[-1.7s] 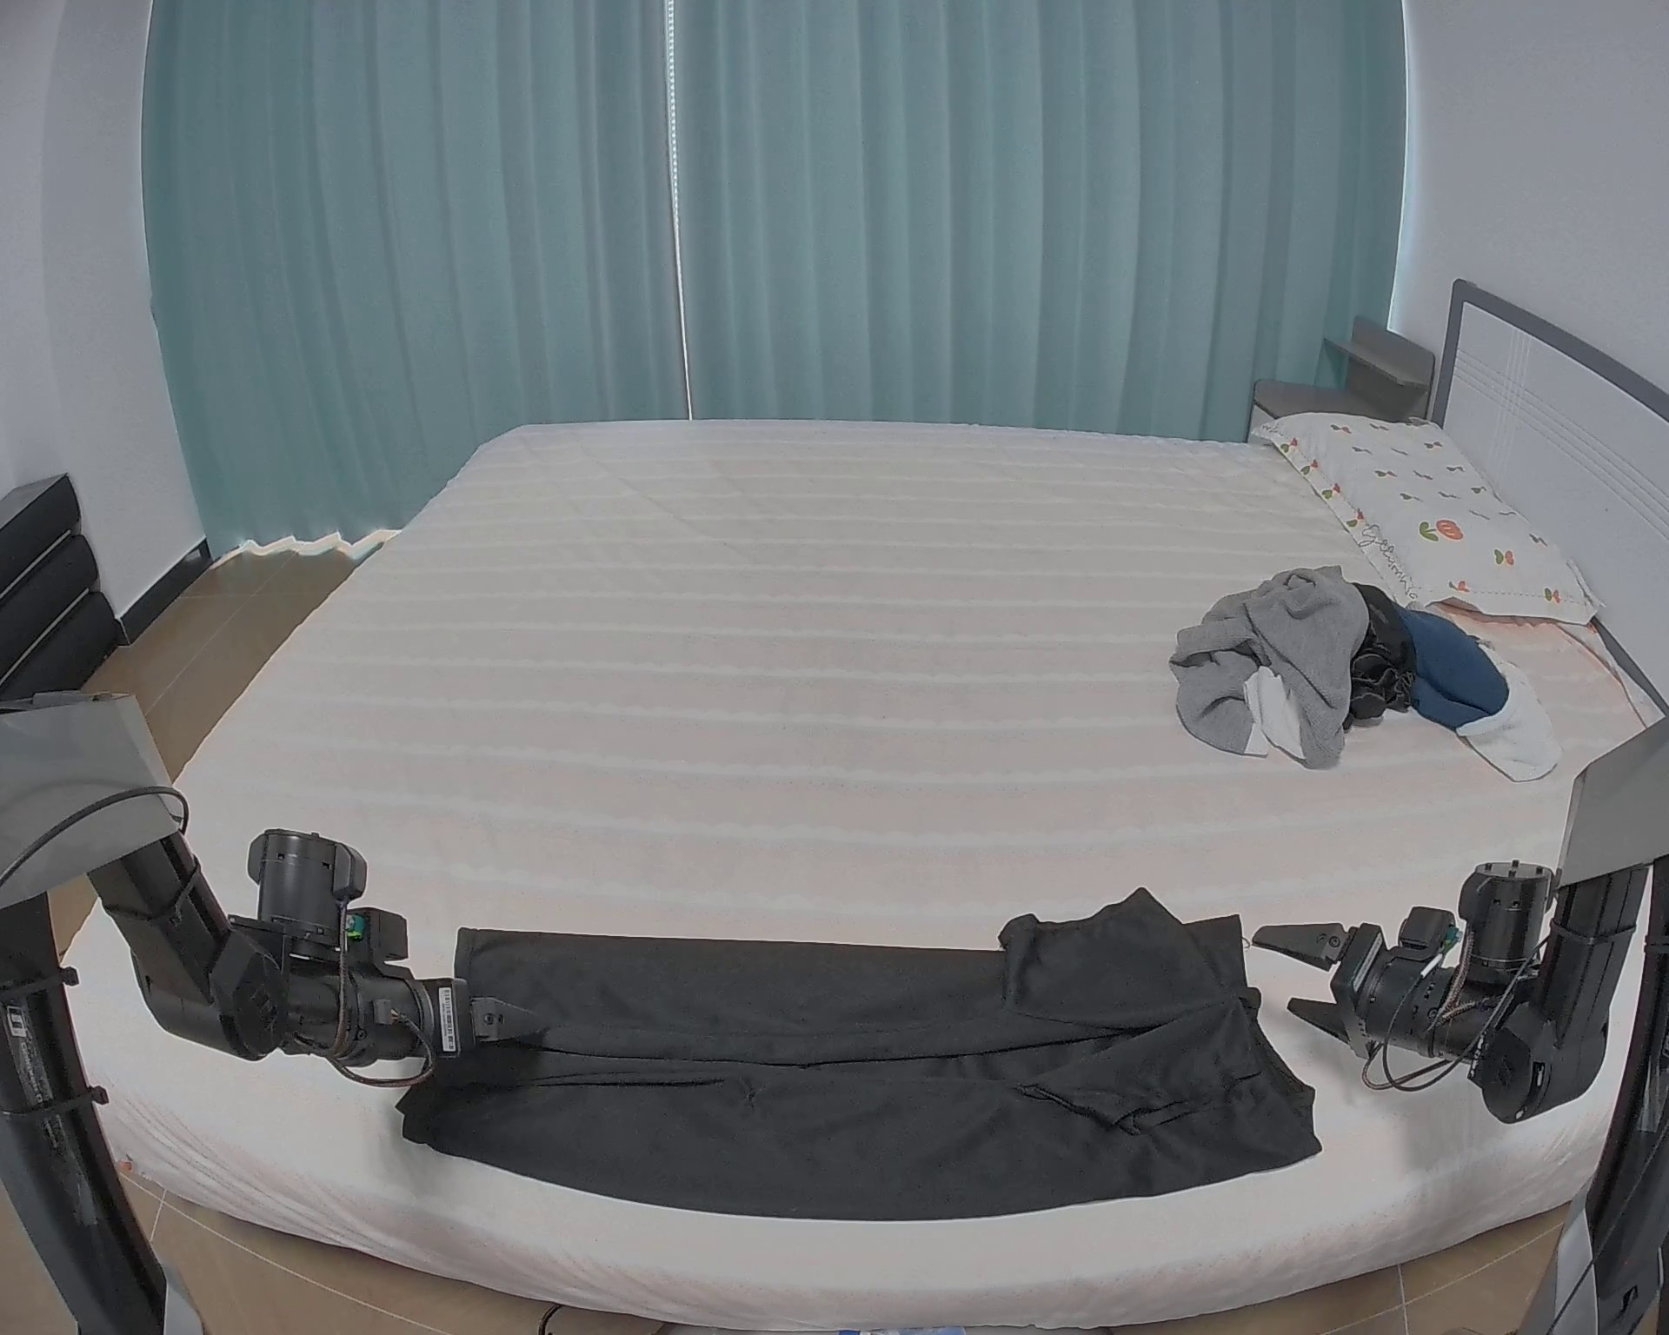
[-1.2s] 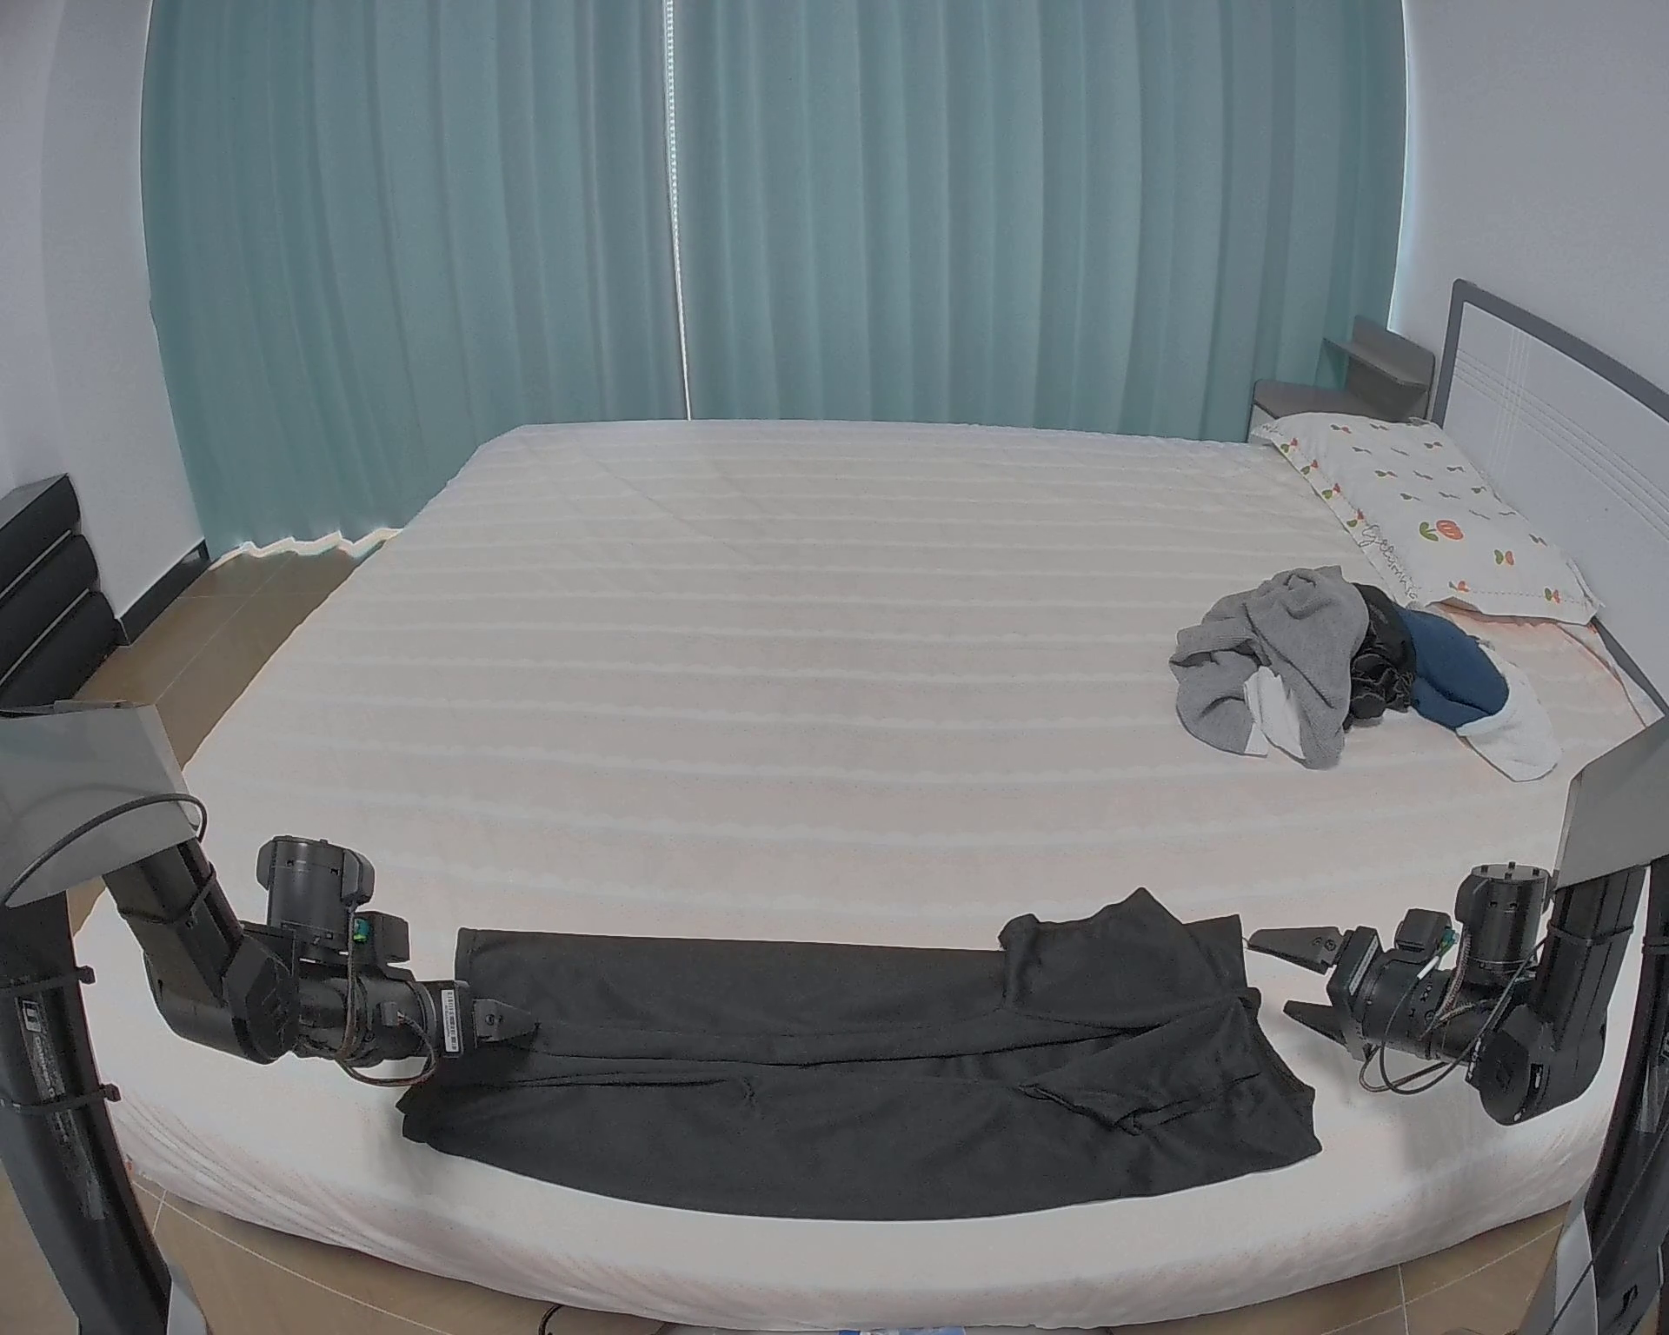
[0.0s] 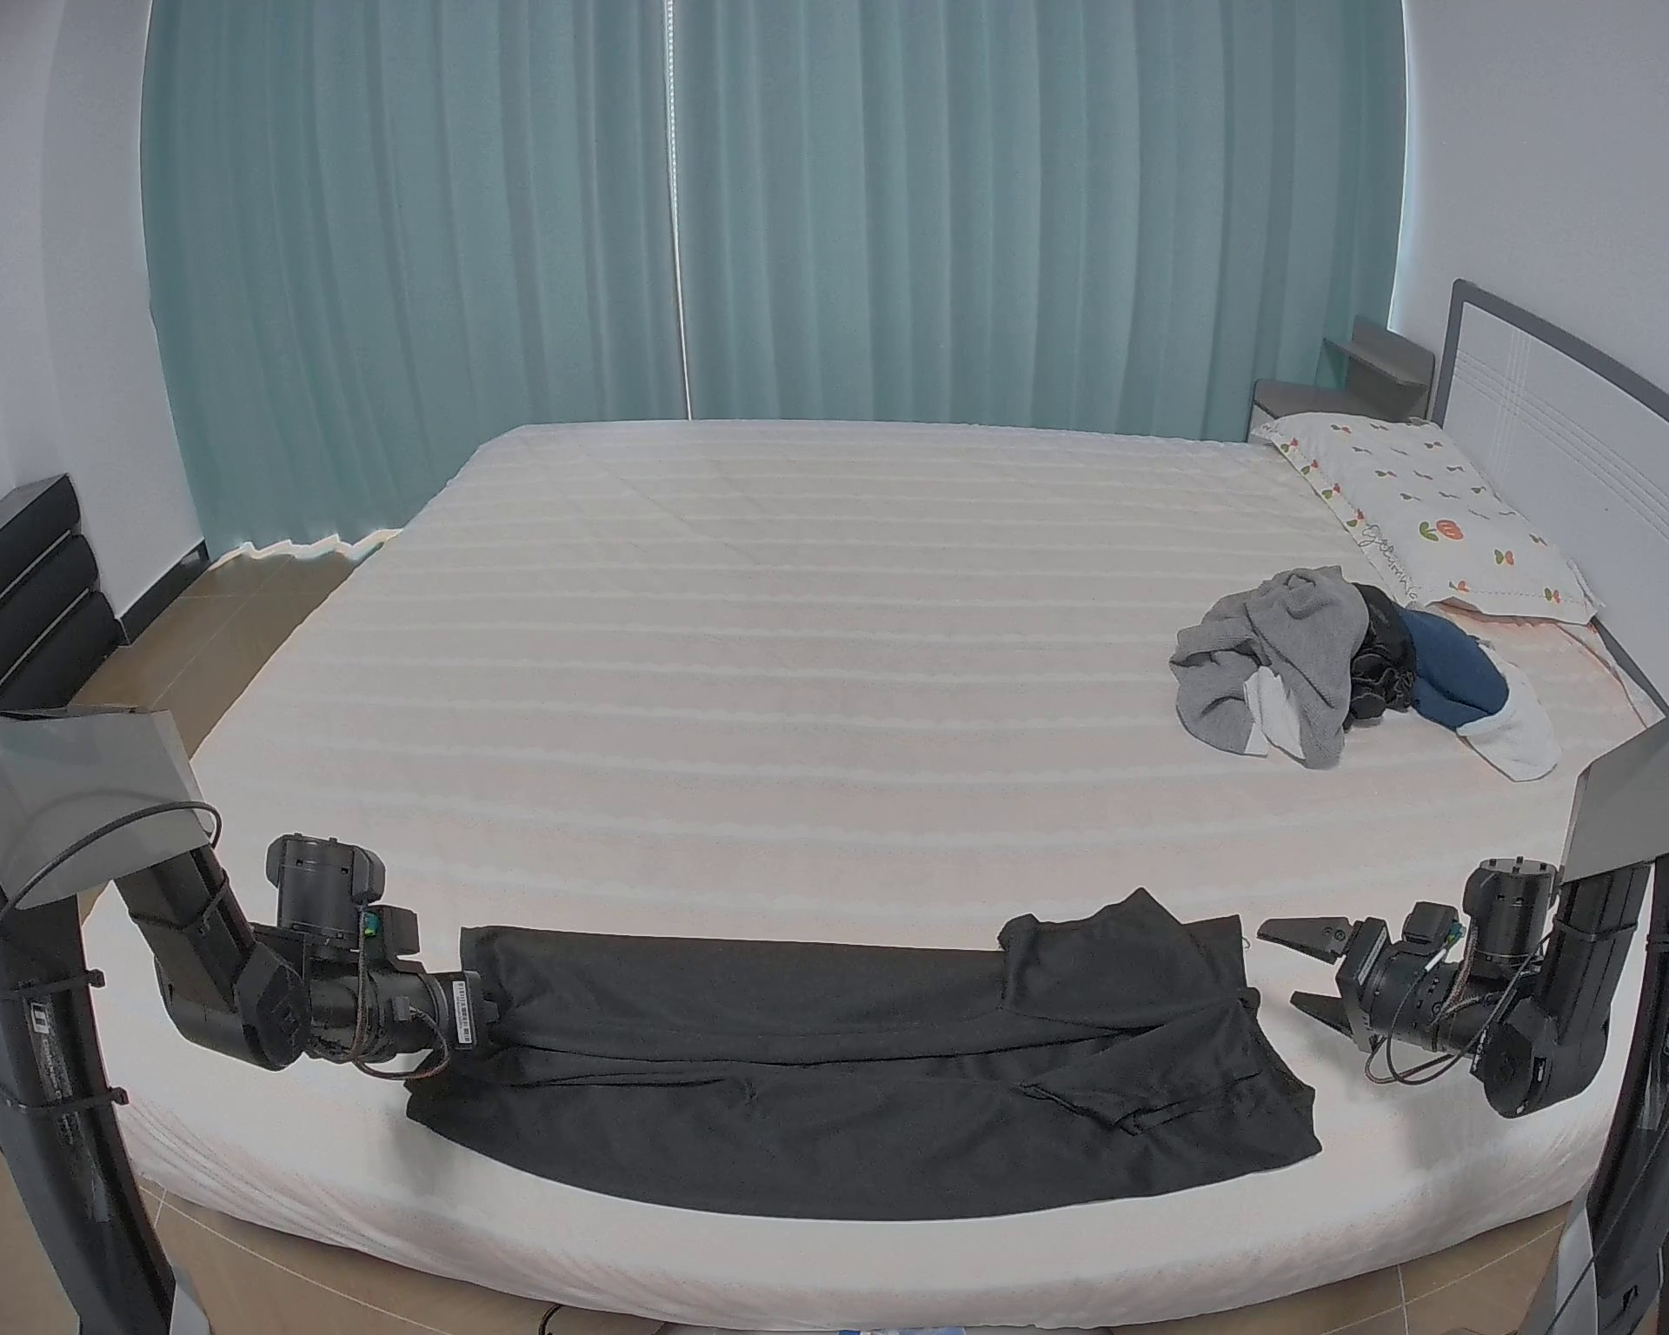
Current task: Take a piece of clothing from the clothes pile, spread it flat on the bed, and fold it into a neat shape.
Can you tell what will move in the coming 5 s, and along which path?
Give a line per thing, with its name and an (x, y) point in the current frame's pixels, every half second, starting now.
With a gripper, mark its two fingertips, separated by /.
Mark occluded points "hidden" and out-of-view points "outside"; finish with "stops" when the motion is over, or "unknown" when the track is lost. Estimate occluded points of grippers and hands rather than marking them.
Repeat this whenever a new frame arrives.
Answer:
black shirt: (881, 1064) (868, 1051) (855, 1038) (820, 1032) (751, 1035) (687, 1039) (662, 1042) (675, 1032) (697, 1011) (714, 1002) (805, 1001)
robot's left gripper: (486, 1012)/(494, 1011) (503, 987)/(511, 984) (529, 956)/(537, 953) (588, 934)/(597, 931) (695, 902)/(705, 898) (802, 913)/(813, 909) (751, 976)/(881, 929) (720, 1027)/(844, 962) (659, 1047)/(761, 972) (618, 1025)/(697, 933) (598, 1017)/(667, 926)
robot's right gripper: (1269, 917)/(1300, 984) (1274, 902)/(1299, 975) (1272, 890)/(1292, 966) (1267, 905)/(1288, 981) (1266, 908)/(1287, 983) (1266, 908)/(1287, 984) (1266, 910)/(1287, 986) (1266, 911)/(1287, 986) (1263, 912)/(1286, 987) (1258, 916)/(1283, 989) (1170, 938)/(1224, 996)

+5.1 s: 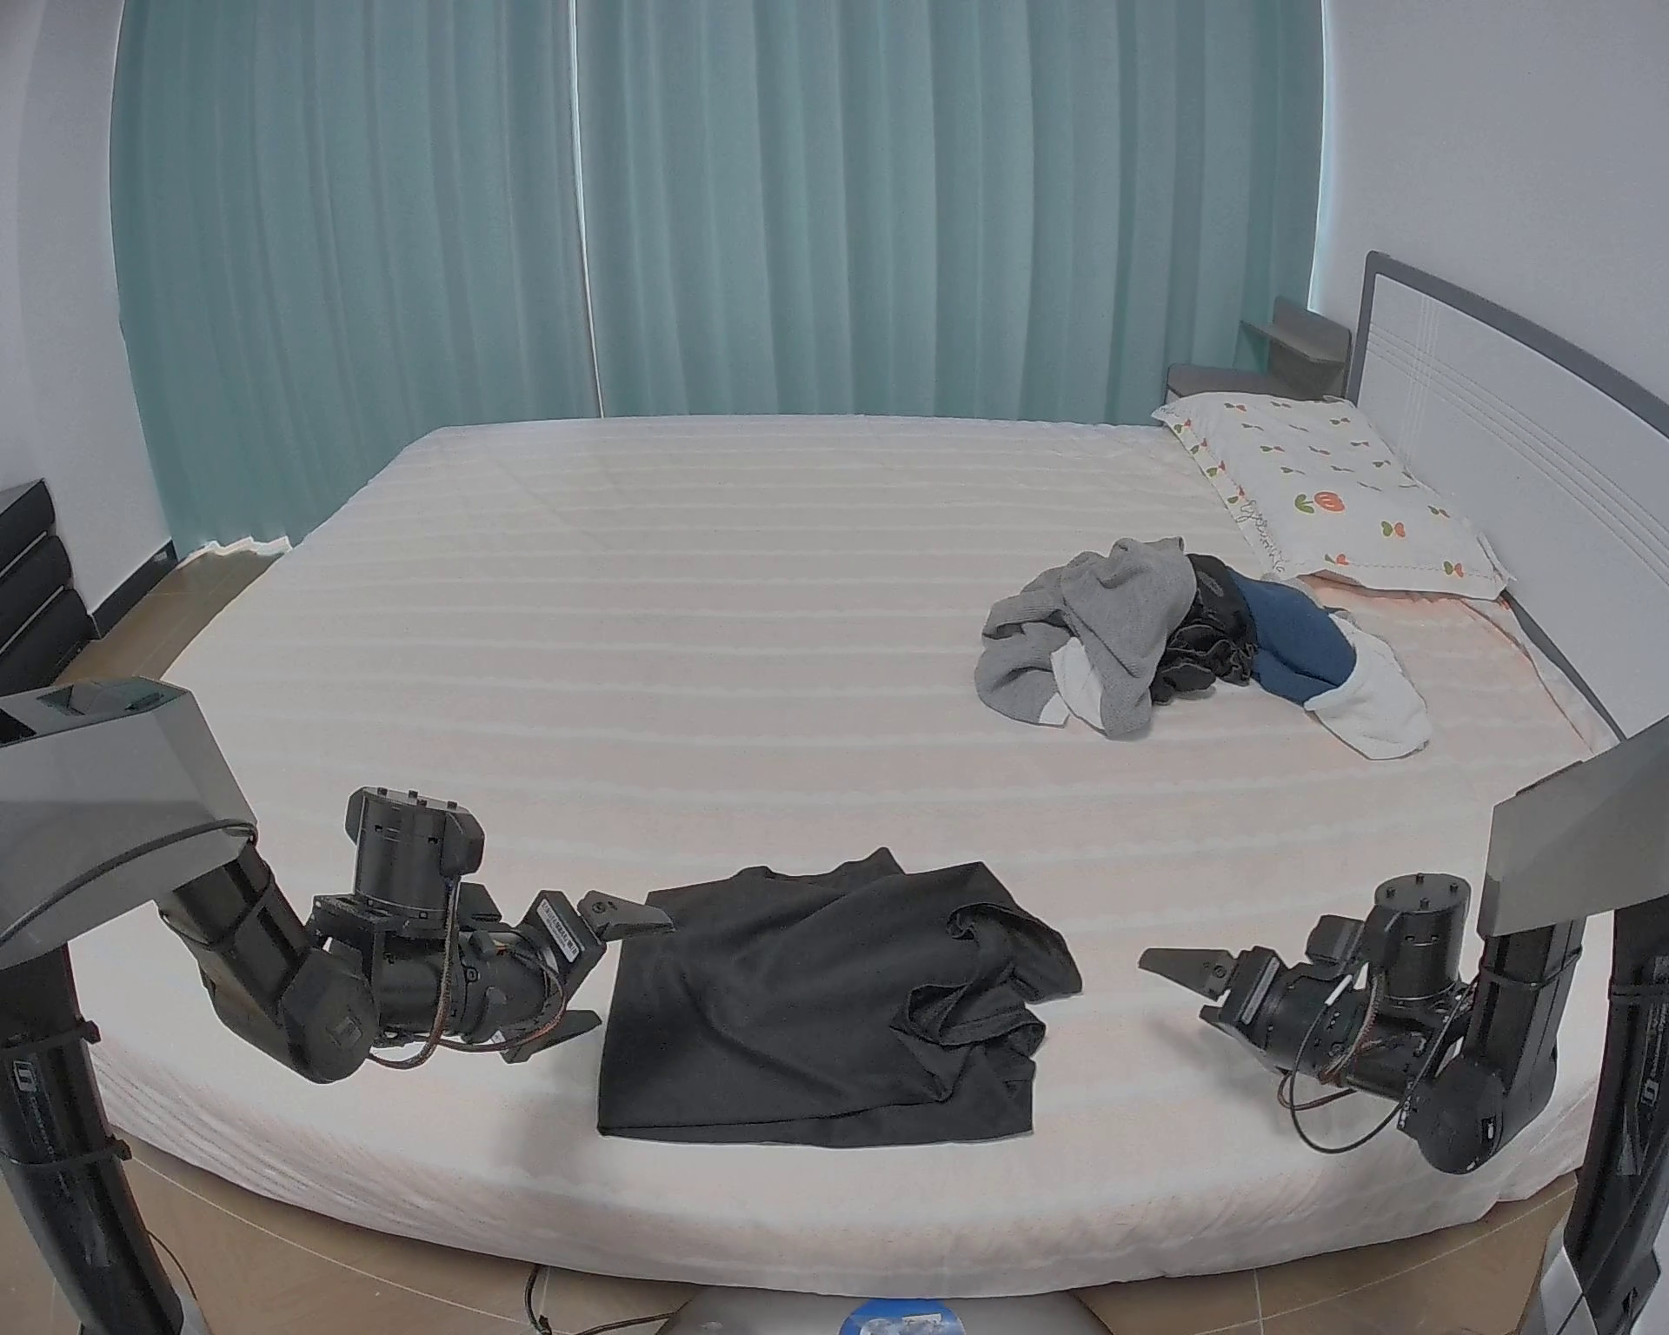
black shirt: (827, 1001) (960, 1001) (1009, 1012) stops
robot's right gripper: (1133, 950)/(1194, 1001) (1058, 974)/(1143, 998) (1071, 988)/(1168, 1006) (1145, 1030)/(1150, 1030) (1222, 1033)/(1227, 1032) (1259, 1077)/(1264, 1074) (1257, 1038)/(1335, 1014) (1148, 882)/(1216, 904) (1040, 884)/(1107, 921) (1153, 834)/(1209, 884) (1173, 816)/(1226, 869)

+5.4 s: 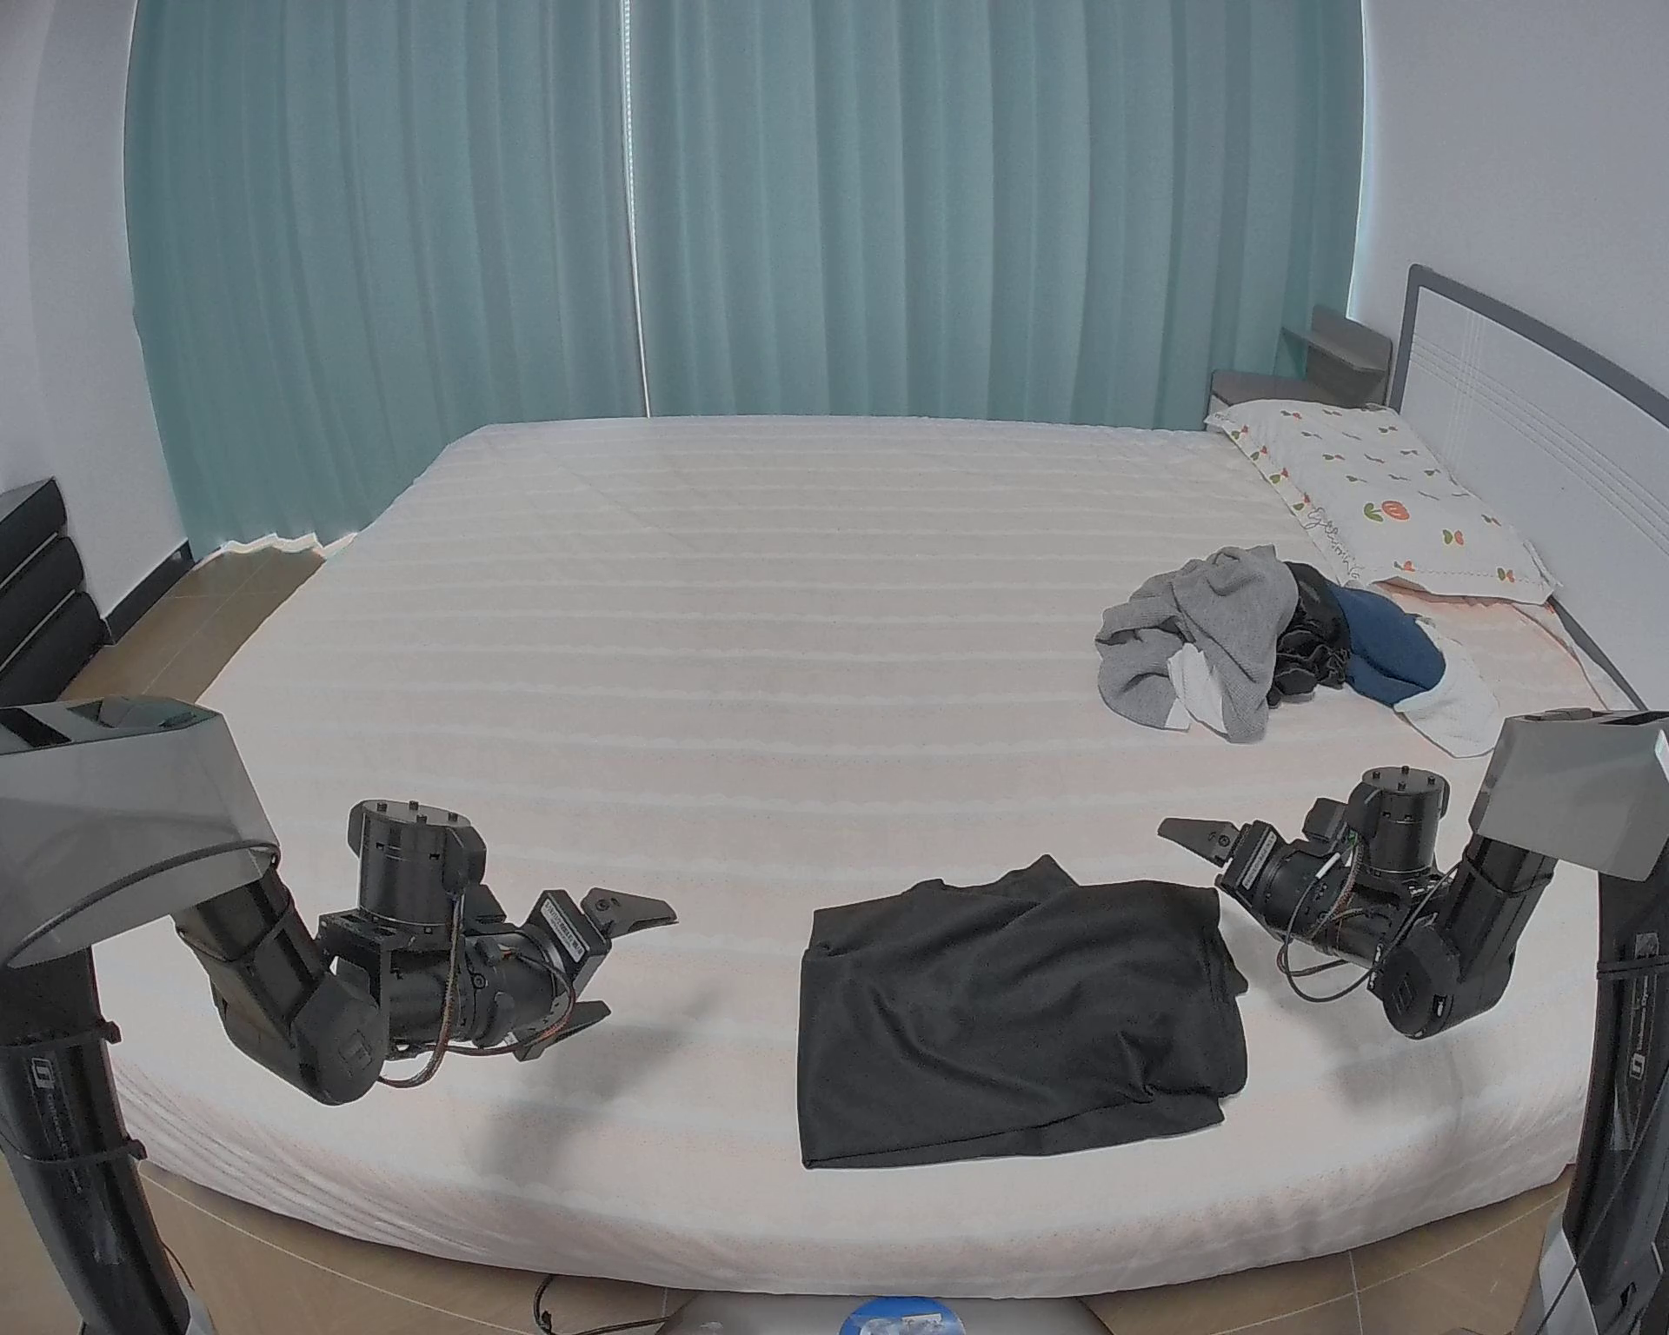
black shirt: (1017, 1017) (986, 1020) (945, 1030) (913, 1038) (913, 1038) (911, 1038) (910, 1036) (910, 1035) (910, 1035) (910, 1029) (909, 986)
robot's left gripper: (610, 1008)/(674, 918) (623, 1008)/(690, 919) (628, 968)/(704, 882) (673, 965)/(765, 900) (723, 949)/(728, 946) (691, 947)/(697, 943) (686, 948)/(692, 944) (686, 950)/(691, 946) (638, 977)/(727, 908) (624, 988)/(702, 908) (620, 987)/(697, 907)
robot's right gripper: (1168, 815)/(1221, 869) (1168, 818)/(1222, 871) (1155, 837)/(1210, 889) (1143, 848)/(1200, 899) (1124, 857)/(1183, 906) (1084, 875)/(1146, 919) (1090, 901)/(1098, 906) (1111, 878)/(1114, 881) (1089, 882)/(1149, 927) (1108, 1012)/(1173, 1027) (1103, 1017)/(1168, 1031)

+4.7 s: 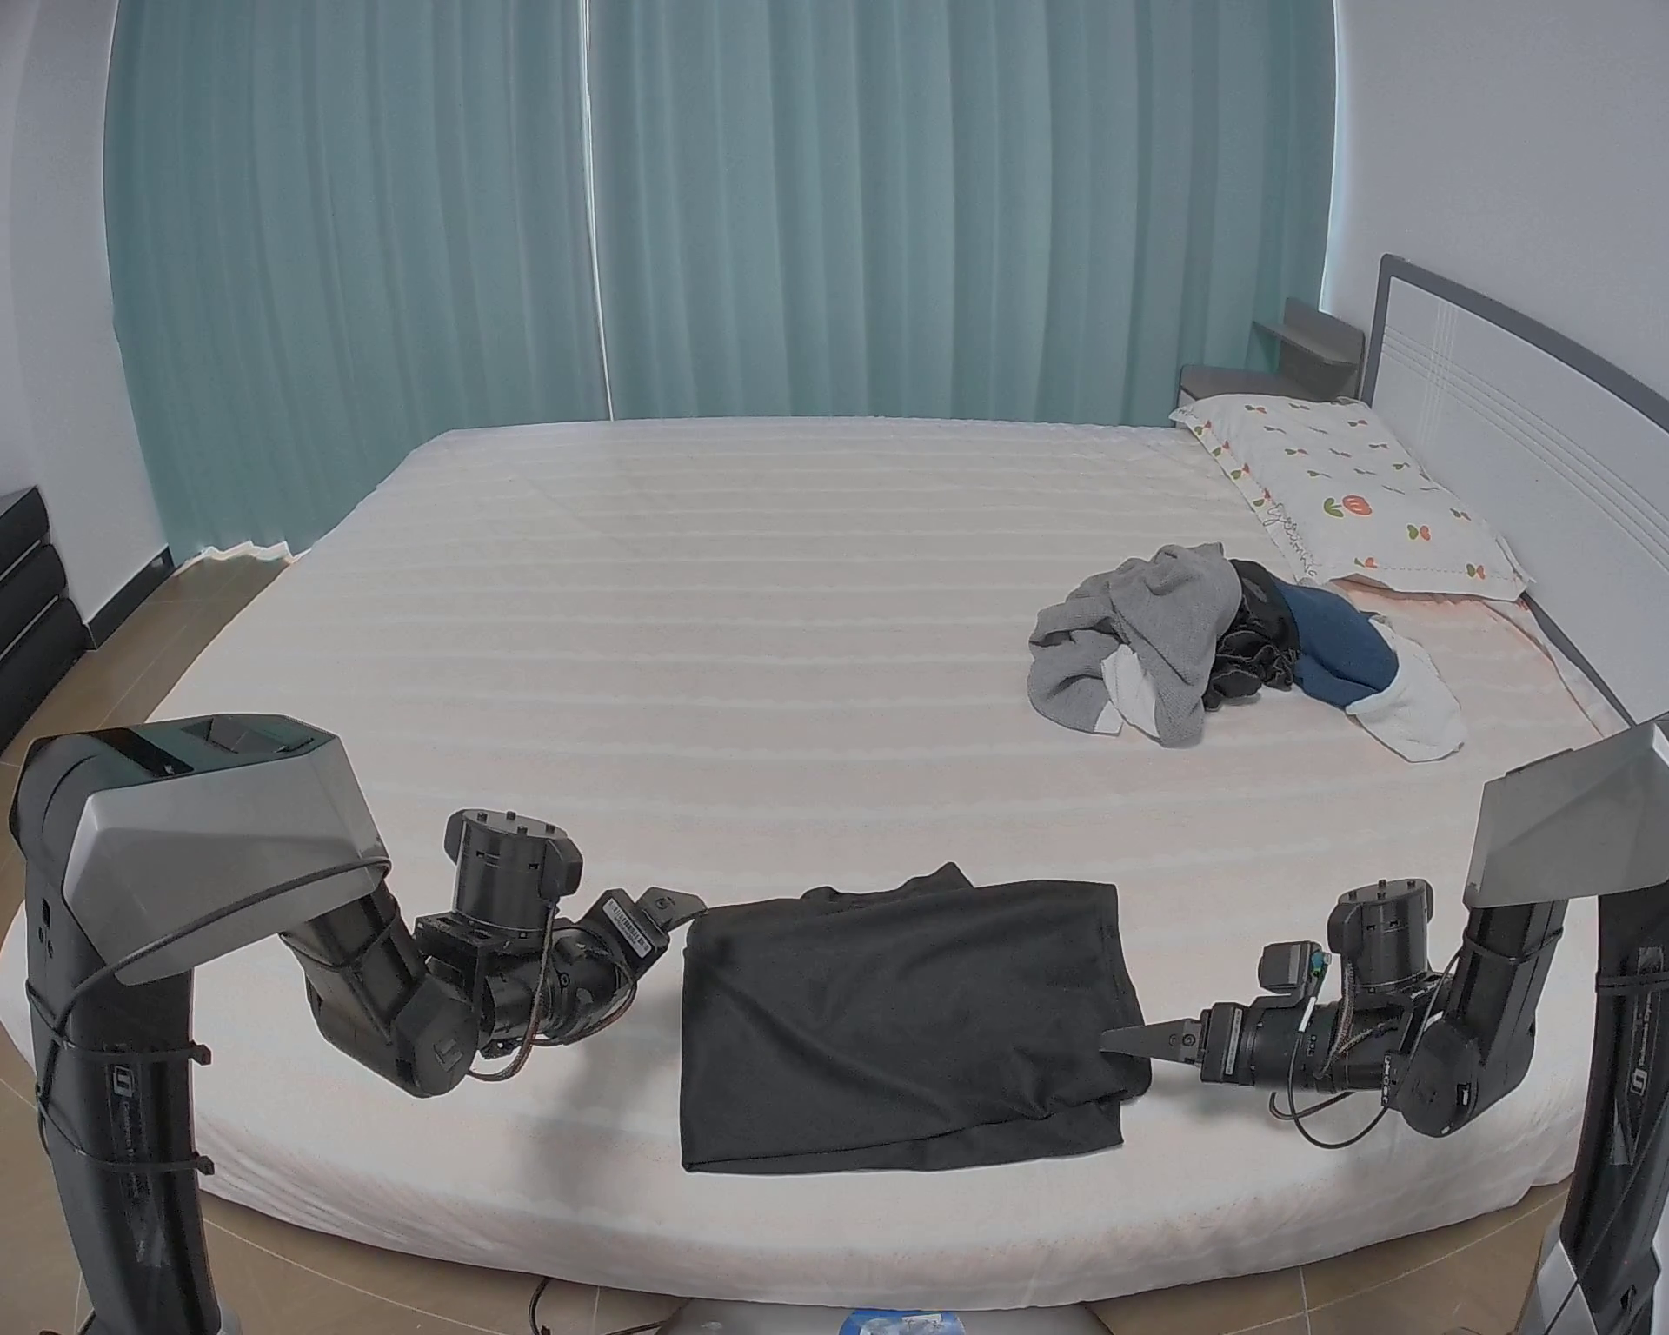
black shirt: (910, 1025) (907, 960) (907, 956) (907, 954) (907, 954) (910, 954) (910, 956) (913, 998) (915, 1033) stops
robot's left gripper: (619, 989)/(697, 909) (620, 986)/(697, 906) (619, 986)/(697, 906) (620, 986)/(697, 906) (620, 984)/(698, 904) (621, 982)/(698, 902) (622, 977)/(698, 896) (623, 970)/(700, 891) (665, 942)/(752, 874) (694, 927)/(741, 897) (704, 913)/(709, 910)
robot's right gripper: (1106, 1029)/(1172, 1042) (1114, 1008)/(1144, 1017) (1140, 1013)/(1143, 1014) (1103, 970)/(1159, 1001) (1114, 991)/(1119, 994) (1135, 982)/(1139, 984) (1116, 965)/(1179, 990) (1110, 905)/(1165, 950) (1080, 875)/(1136, 926) (1064, 876)/(1122, 927) (1092, 889)/(1096, 892)

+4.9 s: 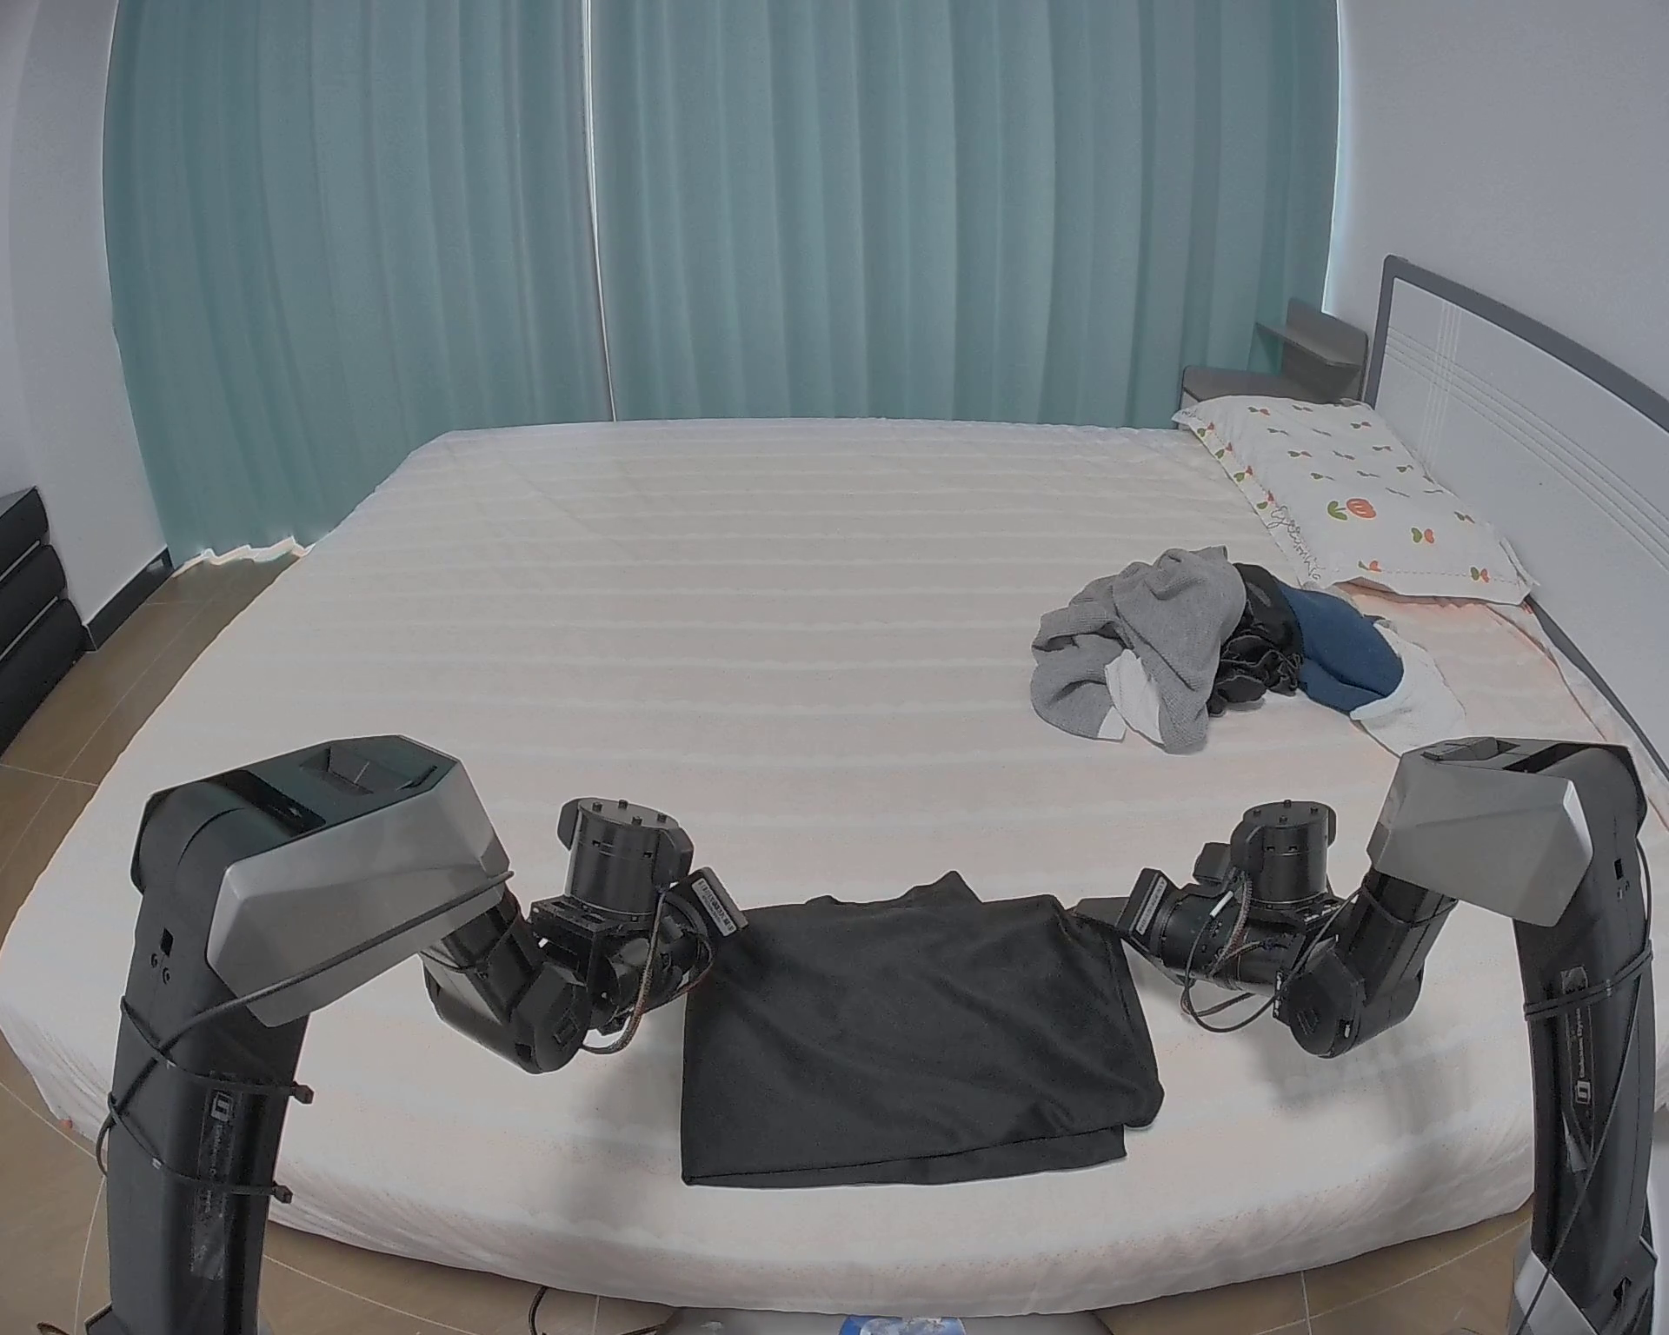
black shirt: (915, 1038) (915, 1032) (915, 1035) (915, 1035) (915, 1035) (915, 1033) (915, 1019) (914, 1003) stops
robot's left gripper: (706, 913)/(711, 910) (698, 914)/(703, 911) (698, 911)/(702, 908) (697, 909)/(702, 905) (676, 925)/(721, 888) (646, 969)/(728, 897) (648, 985)/(737, 919) (679, 1000)/(780, 952) (730, 971)/(736, 968) (708, 962)/(714, 958) (705, 962)/(711, 959)
robot's right gripper: (1087, 894)/(1092, 899) (1106, 873)/(1109, 876) (1082, 855)/(1136, 908) (1088, 925)/(1147, 968) (1098, 989)/(1166, 1011) (1110, 1019)/(1180, 1030) (1122, 971)/(1182, 1001) (1114, 959)/(1174, 989) (1114, 957)/(1174, 987) stops

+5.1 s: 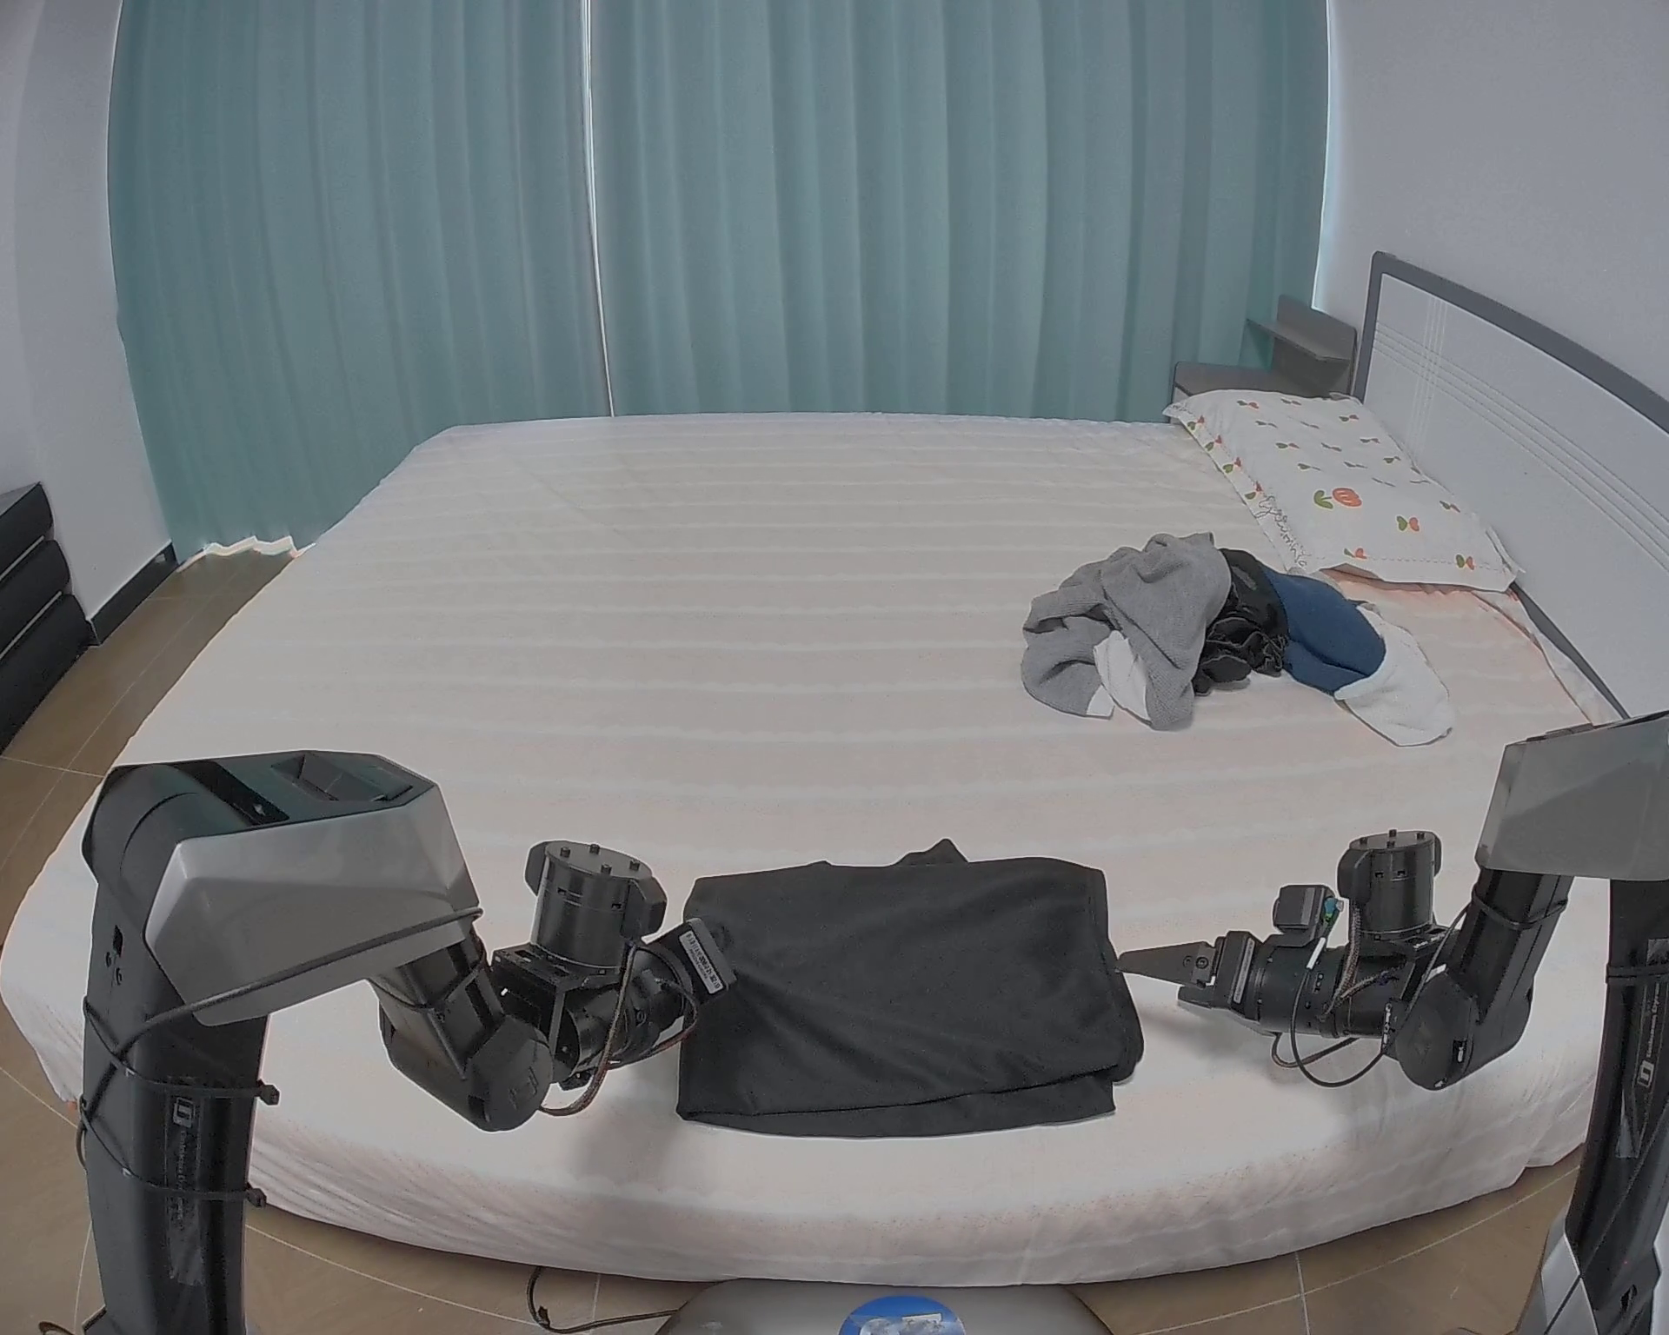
robot's left gripper: (704, 964)/(710, 961) (695, 965)/(701, 961) (681, 964)/(687, 961) (675, 965)/(681, 961) (679, 969)/(685, 966) (657, 994)/(719, 957) (633, 996)/(727, 935) (613, 965)/(702, 900) (484, 874)/(583, 803) (234, 821)/(334, 756) outside/(41, 844)
robot's right gripper: (1125, 948)/(1183, 979) (1124, 929)/(1178, 975) (1122, 930)/(1176, 976) (1122, 932)/(1176, 978) (1122, 932)/(1176, 978) (1122, 934)/(1176, 980) (1117, 939)/(1172, 984) (1084, 956)/(1150, 996) (1152, 856)/(1222, 899) (1333, 782)/(1402, 807) (1499, 822)/(1573, 804)

